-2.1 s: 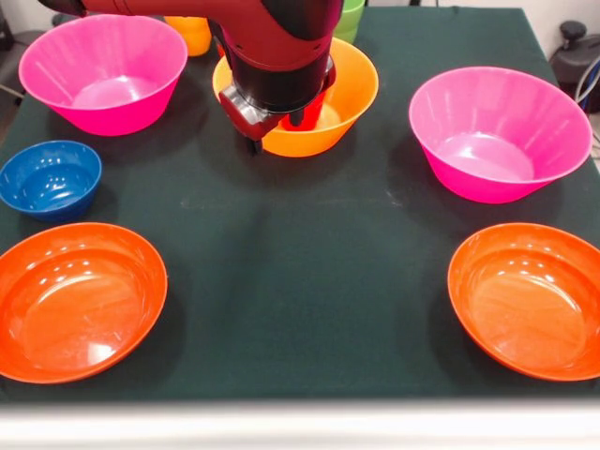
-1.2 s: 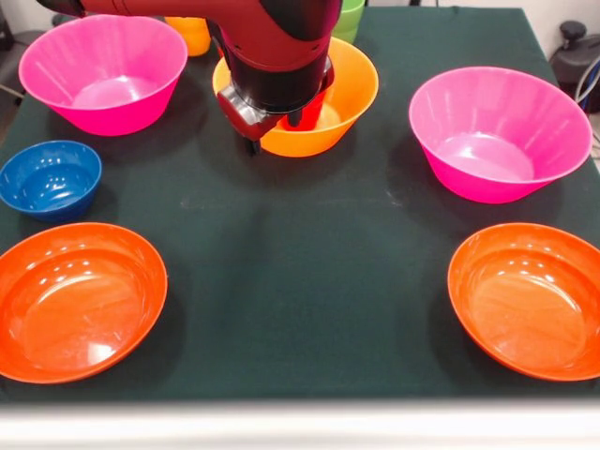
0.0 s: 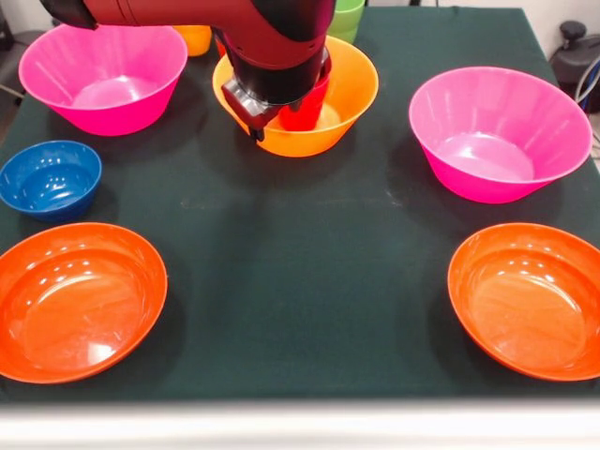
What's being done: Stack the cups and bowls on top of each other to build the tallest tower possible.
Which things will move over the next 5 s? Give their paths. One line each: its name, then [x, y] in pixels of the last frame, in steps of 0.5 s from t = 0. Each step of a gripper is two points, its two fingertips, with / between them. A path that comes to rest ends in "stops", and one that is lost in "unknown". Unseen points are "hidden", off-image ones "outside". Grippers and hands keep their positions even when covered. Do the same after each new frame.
light orange bowl: [295, 95] [295, 95] [295, 95] [295, 95] [295, 95] [296, 96] [308, 100] [309, 101] [310, 103] [322, 112] [323, 126]
red cup: [301, 91] [301, 91] [301, 91] [301, 91] [301, 91] hidden [331, 103] [329, 107] [339, 106] [351, 114] [352, 131]
gripper: [299, 109]/[272, 132] [300, 111]/[273, 133] [300, 112]/[273, 135] [297, 116]/[271, 138] [300, 126]/[275, 149] [311, 138]/[290, 158] [313, 147]/[312, 147] [309, 147]/[308, 148] [312, 148]/[312, 149] [321, 156]/[321, 156] [321, 174]/[320, 175]

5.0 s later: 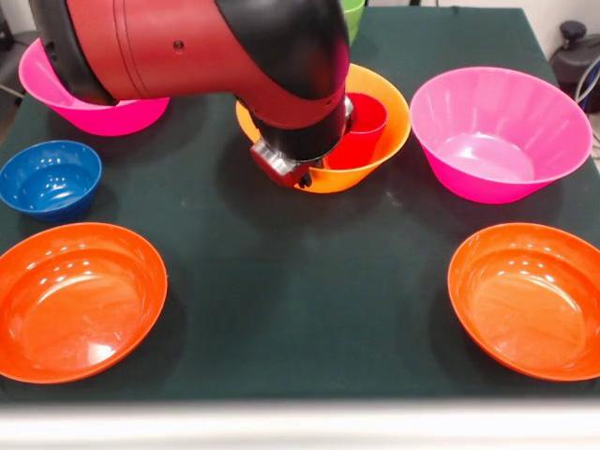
light orange bowl: [323, 126] [320, 138] [316, 151] [310, 168] [298, 190] [292, 207] stops
red cup: [352, 131] [351, 144] [348, 158] [342, 176] [333, 199] [327, 213] stops
gripper: [320, 176]/[319, 177] [316, 192]/[316, 192] [318, 207]/[317, 208] [302, 230]/[301, 230] [287, 255]/[286, 256] [299, 270]/[289, 284] [319, 271]/[298, 306] [313, 270]/[290, 305] [311, 241]/[288, 279] [331, 186]/[306, 226] [320, 141]/[272, 167]

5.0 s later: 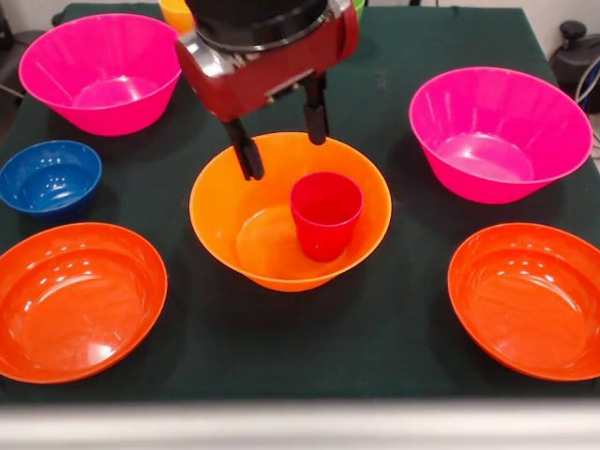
gripper: [320, 141]/[272, 167] [258, 175]/[200, 181] [251, 186]/[200, 186] [278, 176]/[233, 173] [299, 168]/[257, 164] [297, 168]/[255, 164] [301, 188]/[261, 184] [321, 203]/[282, 200] [339, 207]/[302, 204] [316, 213]/[315, 213] [311, 212]/[311, 212]

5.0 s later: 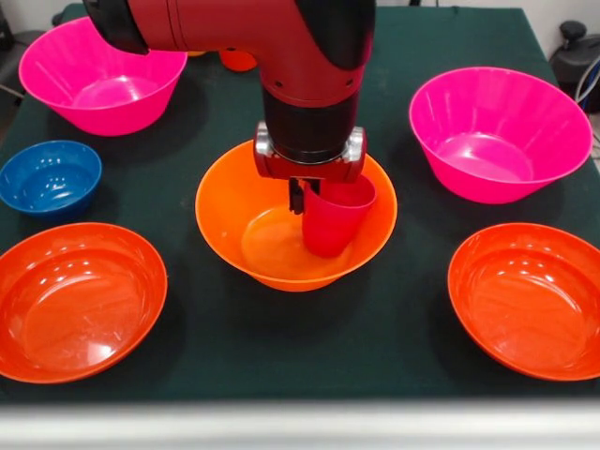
red cup: [336, 211] [325, 214] [309, 223] [291, 233] [292, 233] [298, 233] [307, 233] stops
gripper: [311, 212]/[311, 212] [300, 214]/[300, 214] [285, 221]/[285, 221] [303, 223]/[265, 218] [302, 224]/[264, 219] [279, 225]/[278, 225] [278, 230]/[278, 230] [280, 230]/[280, 230] [280, 230]/[280, 230] [280, 228]/[280, 228] [282, 225]/[282, 225]

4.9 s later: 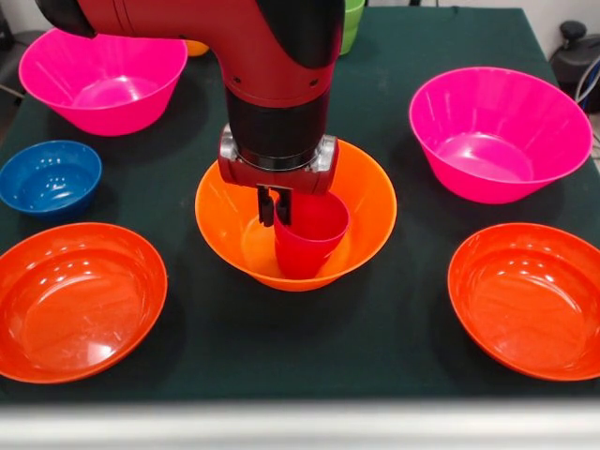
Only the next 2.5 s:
red cup: [309, 231] [309, 230] [309, 225] [310, 216] stops
gripper: [282, 225]/[282, 225] [282, 224]/[282, 224] [281, 218]/[281, 218] [281, 210]/[281, 210] stops

